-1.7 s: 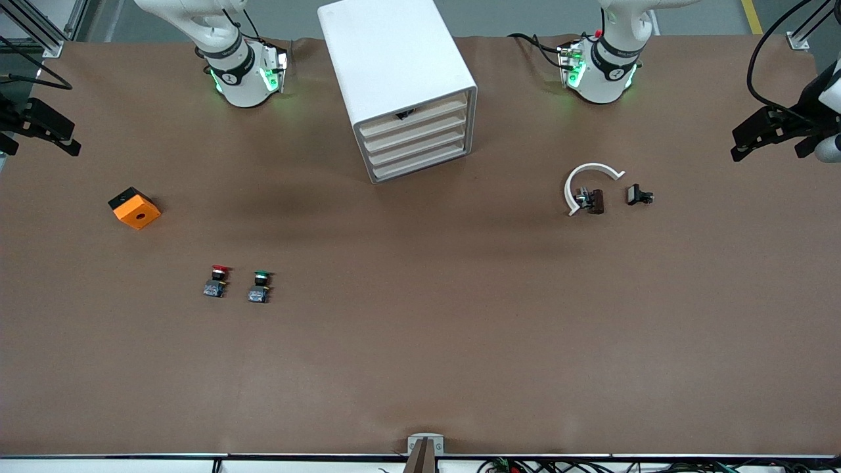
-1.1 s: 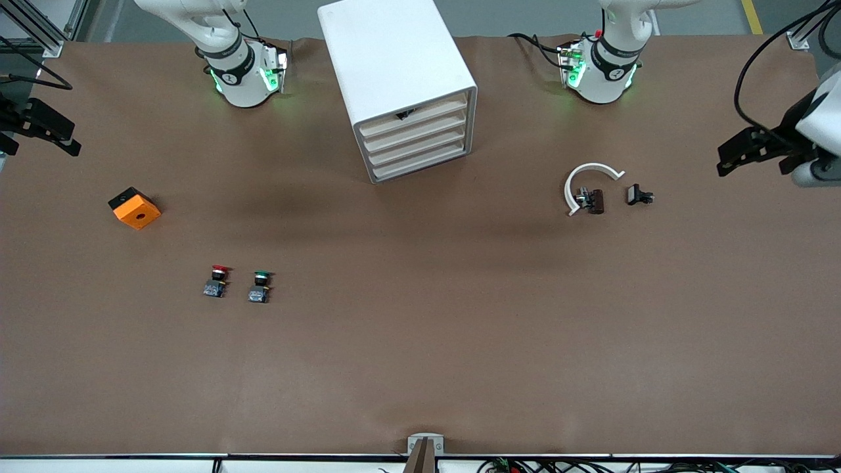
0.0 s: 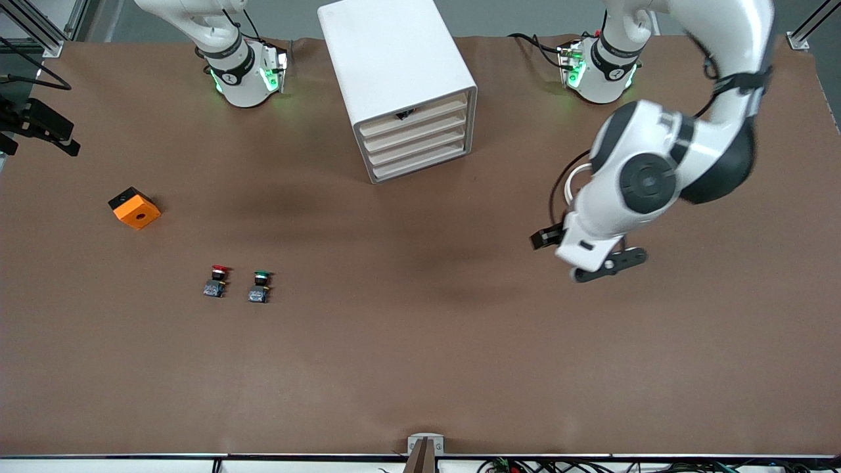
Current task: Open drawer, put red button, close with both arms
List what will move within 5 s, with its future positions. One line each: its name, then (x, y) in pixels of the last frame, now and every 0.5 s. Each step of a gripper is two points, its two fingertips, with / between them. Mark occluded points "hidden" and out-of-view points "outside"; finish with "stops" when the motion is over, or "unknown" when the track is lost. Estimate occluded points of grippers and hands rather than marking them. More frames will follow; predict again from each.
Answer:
robot's left gripper: (544, 242)/(584, 229) (484, 252)/(514, 230) (468, 232)/(479, 197) (454, 218)/(459, 183) (437, 211)/(441, 178) (417, 205)/(420, 174) (417, 194)/(422, 163) (419, 177)/(418, 150) (419, 159)/(419, 136) (406, 135)/(405, 120) (405, 128)/(405, 126)
robot's right gripper: (17, 150)/(75, 151) (14, 150)/(72, 152) (11, 152)/(69, 154) (14, 157)/(71, 159) (14, 157)/(71, 159) (16, 161)/(73, 163) (18, 163)/(74, 165) (16, 163)/(73, 165) (15, 165)/(72, 167) stops

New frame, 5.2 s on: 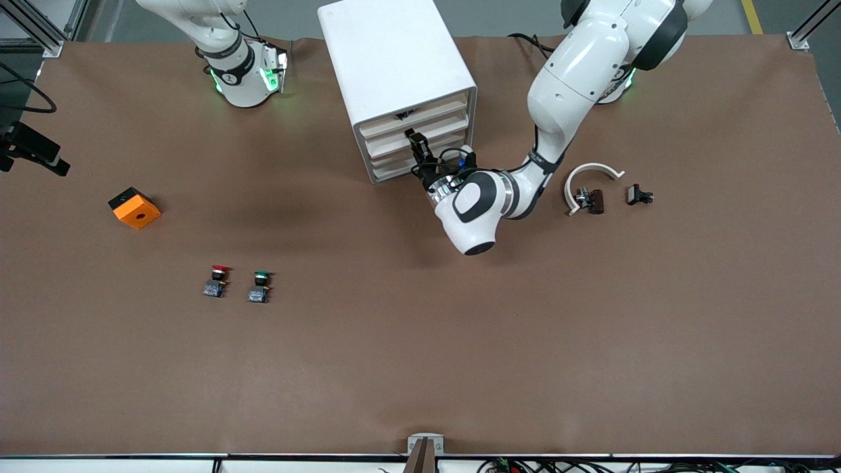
white drawer: (403, 101) (412, 122) (418, 136) (424, 150) (427, 156) stops
red push button: (217, 281) (217, 281) (217, 281) (217, 281) (217, 281) (217, 281) (217, 281) (217, 281) (217, 281) (217, 281) (251, 257)
robot's left gripper: (407, 131)/(407, 129) (415, 152)/(414, 150) (429, 178)/(428, 176) (440, 207)/(436, 191) (459, 236)/(457, 204) (519, 285)/(521, 245) (572, 295)/(588, 255) (620, 274)/(652, 241) (644, 253)/(685, 230) (630, 250)/(672, 231) (618, 260)/(661, 247)
robot's right gripper: (13, 167)/(65, 171) (11, 167)/(65, 171) (15, 171)/(70, 174) (49, 196)/(100, 197) (136, 245)/(179, 248) (181, 281)/(219, 285) (184, 287)/(219, 292) (193, 285)/(227, 292) (192, 287)/(225, 294) (199, 285)/(224, 291) (207, 284)/(221, 289)

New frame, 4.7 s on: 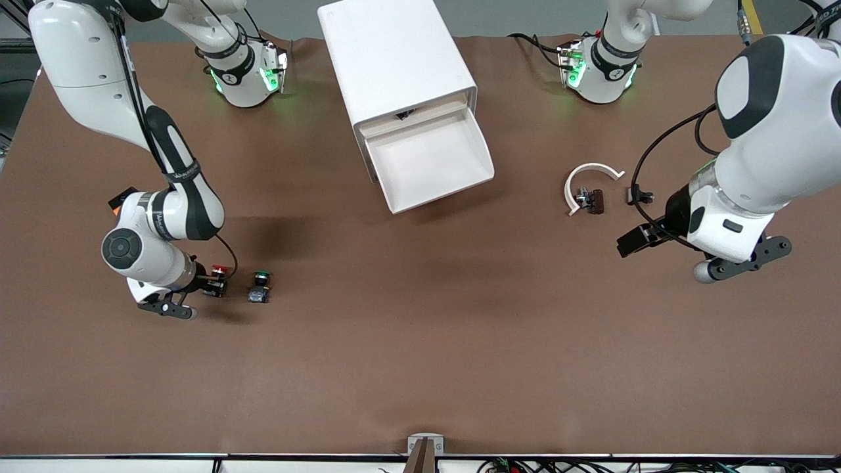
red push button: (217, 281) (267, 244) (318, 207) (375, 171) (425, 155) (444, 158) (438, 169) (434, 174) stops
robot's left gripper: (623, 252)/(666, 236) (616, 260)/(659, 247) (618, 253)/(662, 241) (615, 241)/(660, 233) (619, 232)/(665, 231) (596, 224)/(641, 226) (578, 218)/(623, 221) (566, 214)/(610, 218) (550, 214)/(594, 219) (504, 227)/(543, 231) (456, 219)/(491, 216)
robot's right gripper: (204, 286)/(221, 290) (208, 279)/(222, 284) (265, 230)/(281, 240) (364, 172)/(379, 182) (420, 152)/(435, 160) (431, 165)/(445, 174) (422, 173)/(435, 183) (421, 177)/(437, 187) (409, 179)/(441, 199) (316, 230)/(355, 244) (154, 261)/(200, 262)

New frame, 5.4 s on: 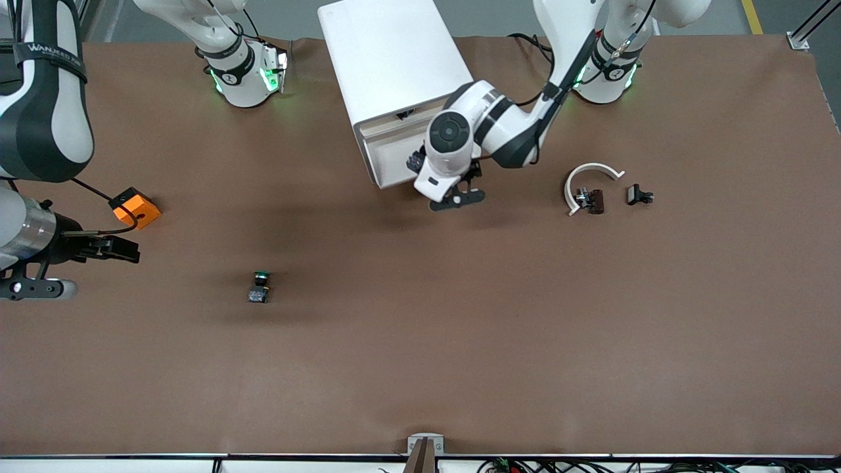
white drawer: (415, 131) (402, 96) stops
robot's left gripper: (432, 186)/(465, 179) (418, 149)/(450, 141) (416, 164)/(450, 154) (479, 239)/(516, 223) (574, 254)/(617, 239) (657, 223)/(710, 213) (688, 164)/(745, 160) (702, 139)/(760, 138) (706, 140)/(764, 138) (707, 149)/(765, 148) (706, 147)/(764, 145)
robot's right gripper: (86, 257)/(135, 258) (67, 242)/(117, 243) (42, 187)/(96, 189) (25, 162)/(79, 165) (21, 159)/(75, 160) (22, 157)/(77, 158) (25, 157)/(79, 158) (24, 156)/(78, 157) (19, 156)/(74, 157) stops

